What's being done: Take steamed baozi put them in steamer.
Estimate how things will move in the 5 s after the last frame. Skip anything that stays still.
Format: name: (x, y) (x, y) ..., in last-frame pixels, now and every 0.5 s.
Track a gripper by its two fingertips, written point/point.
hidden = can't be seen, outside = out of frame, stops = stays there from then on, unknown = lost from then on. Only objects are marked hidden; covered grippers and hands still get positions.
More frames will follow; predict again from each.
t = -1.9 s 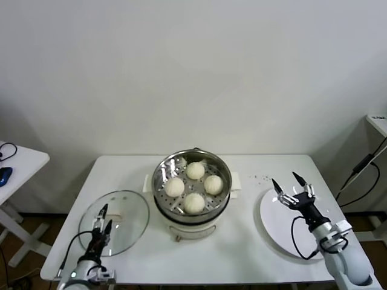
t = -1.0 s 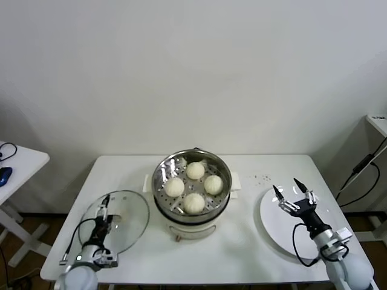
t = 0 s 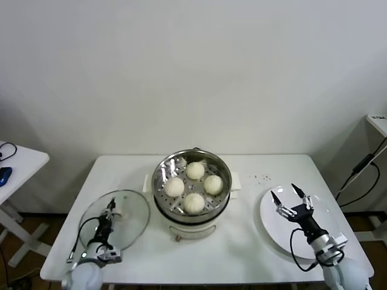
glass lid with white handle: (115, 221) (107, 215) (98, 209) (99, 202) (134, 192) (163, 186) (183, 183) (190, 181) stops
robot's left gripper: (112, 199)/(113, 204) (108, 200)/(109, 202) (90, 195)/(91, 196) (87, 179)/(88, 180) (123, 168)/(124, 169) (161, 159)/(162, 161) (179, 156)/(179, 158) (185, 155)/(185, 157) (187, 154)/(187, 156) stops
robot's right gripper: (295, 185)/(274, 191) (294, 183)/(273, 190) (301, 185)/(280, 191) (299, 188)/(278, 194) (296, 189)/(275, 194) (298, 191)/(276, 195) (299, 192)/(277, 196) (301, 193)/(279, 197) stops

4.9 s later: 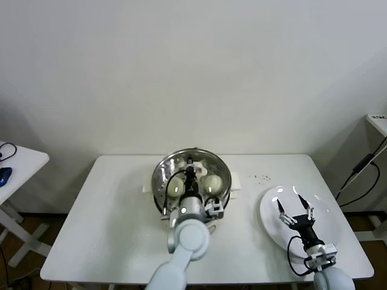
robot's left gripper: (188, 156)/(188, 158) (189, 157)/(189, 159) (189, 157)/(189, 159) (190, 158)/(190, 160) (190, 156)/(190, 161) (190, 150)/(192, 165) (189, 150)/(193, 168) (185, 153)/(189, 172) (176, 156)/(181, 175) (150, 162)/(164, 179) (111, 175)/(139, 183)
robot's right gripper: (302, 196)/(280, 199) (301, 196)/(280, 199) (301, 196)/(280, 199) (301, 196)/(279, 199) (301, 196)/(279, 199) (300, 196)/(279, 199) (300, 196)/(279, 199) (299, 194)/(278, 198) (299, 194)/(277, 197) (296, 190)/(275, 195) (292, 189)/(271, 194)

